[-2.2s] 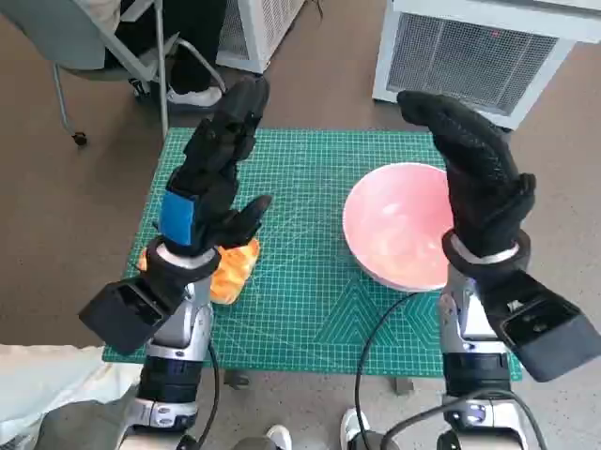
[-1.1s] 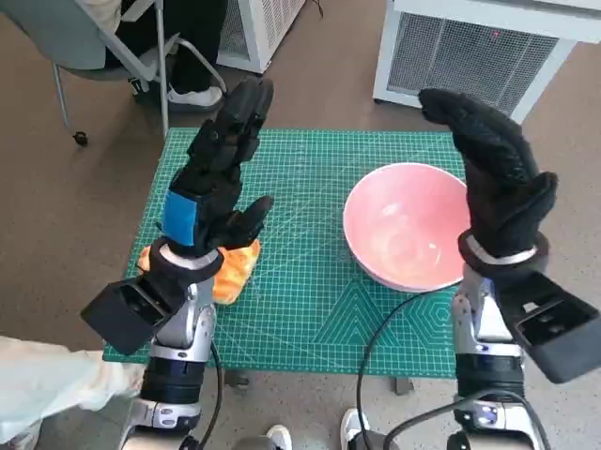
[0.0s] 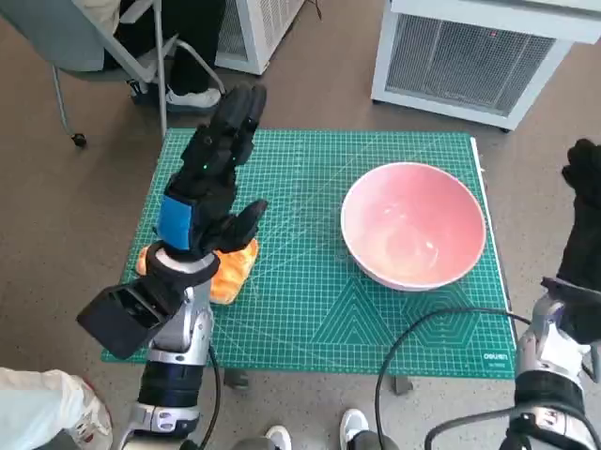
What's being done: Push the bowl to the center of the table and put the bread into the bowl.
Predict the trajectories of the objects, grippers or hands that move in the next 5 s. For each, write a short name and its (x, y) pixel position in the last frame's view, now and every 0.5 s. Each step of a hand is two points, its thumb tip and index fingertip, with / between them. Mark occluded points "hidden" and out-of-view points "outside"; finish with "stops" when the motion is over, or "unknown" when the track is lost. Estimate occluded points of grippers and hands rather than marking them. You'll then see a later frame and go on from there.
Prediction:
pink bowl: (414, 226) (414, 226) (414, 226) (400, 225) (378, 223) (369, 222) (363, 221) (357, 221) stops
hand on the left: (264, 202)/(260, 88) (262, 202)/(258, 87) (260, 201)/(254, 87) (257, 203)/(248, 89) (250, 206)/(235, 93) (229, 223)/(228, 120) (206, 244)/(222, 154) (182, 265)/(217, 187) (183, 275)/(233, 219) (189, 279)/(246, 239) (195, 279)/(254, 251)
hand on the right: (599, 178)/(582, 143) (597, 195)/(545, 166) (556, 183)/(507, 169) (520, 171)/(477, 163) (495, 158)/(453, 153) (502, 136)/(444, 120) (517, 112)/(438, 81) (532, 88)/(432, 42) (545, 108)/(428, 48) (549, 122)/(426, 57) (549, 126)/(426, 61)

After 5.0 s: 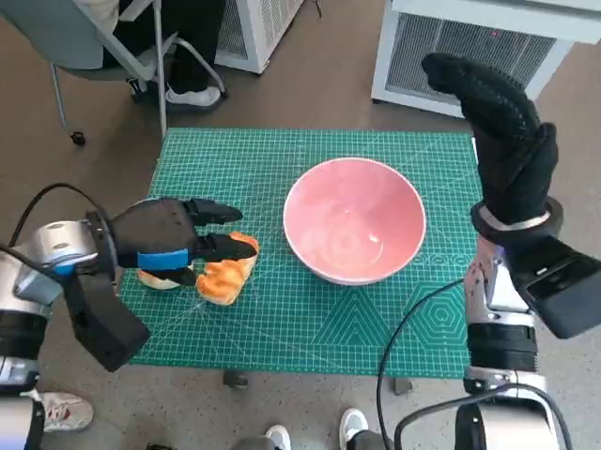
long ridged bread loaf: (229, 268) (229, 268) (229, 268) (240, 262) (240, 262) (240, 255) (248, 211) (279, 172) (324, 159) (335, 176) (337, 200)
hand on the left: (195, 279)/(254, 251) (194, 281)/(252, 262) (196, 286)/(252, 274) (211, 281)/(265, 266) (215, 280)/(258, 271) (216, 274)/(254, 262) (219, 239)/(254, 219) (241, 205)/(279, 185) (283, 194)/(325, 176) (300, 205)/(345, 186) (310, 221)/(358, 200)
hand on the right: (549, 126)/(426, 61) (558, 130)/(434, 62) (562, 131)/(438, 60) (562, 134)/(438, 63) (564, 140)/(439, 68) (565, 142)/(439, 70) (565, 147)/(439, 74) (565, 152)/(439, 77) (565, 154)/(439, 79) (568, 160)/(442, 82) (573, 166)/(446, 85)

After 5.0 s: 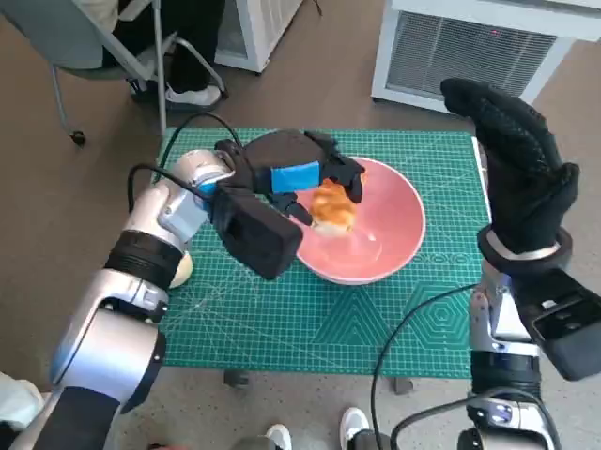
long ridged bread loaf: (337, 200) (339, 224) (352, 230) stops
round bread bun: (167, 262) (167, 262) (167, 262) (167, 262) (167, 262) (167, 262) (167, 262) (168, 253) (171, 223) (234, 187) (297, 152)
hand on the left: (310, 221)/(358, 200) (290, 215)/(354, 165) (232, 216)/(292, 146) (159, 236)/(201, 157) (144, 258)/(177, 182) (154, 272)/(184, 201) (176, 281)/(205, 222) (179, 272)/(206, 228) (180, 244)/(201, 216) (241, 210)/(264, 185) (301, 175)/(328, 155)
hand on the right: (573, 166)/(446, 85) (577, 167)/(447, 84) (581, 169)/(447, 84) (579, 169)/(441, 86) (570, 164)/(431, 86) (566, 158)/(427, 83) (569, 158)/(428, 82) (574, 159)/(431, 82) (578, 159)/(434, 82) (574, 158)/(432, 82) (570, 157)/(429, 83)

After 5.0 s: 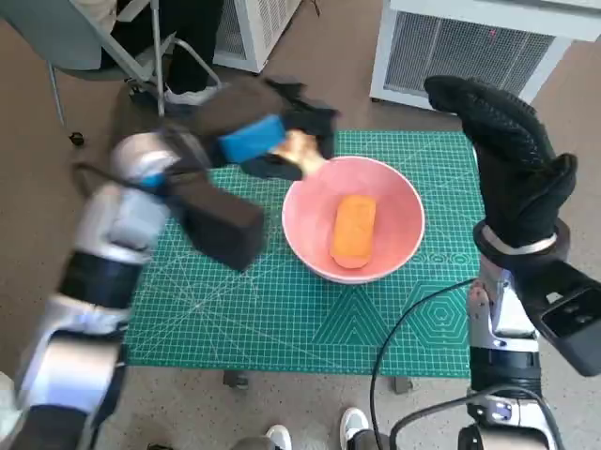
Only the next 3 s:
round bread bun: (297, 152) (330, 183) (327, 199) (325, 216) stops
hand on the left: (301, 175)/(328, 155) (333, 204)/(358, 188) (338, 204)/(368, 153) (344, 203)/(378, 118) (339, 170)/(340, 45) (299, 164)/(285, 41) (284, 170)/(282, 50)
hand on the right: (570, 157)/(429, 83) (577, 158)/(432, 82) (578, 158)/(434, 81) (579, 157)/(436, 80) (581, 138)/(438, 62) (561, 118)/(422, 43) (538, 120)/(405, 48)

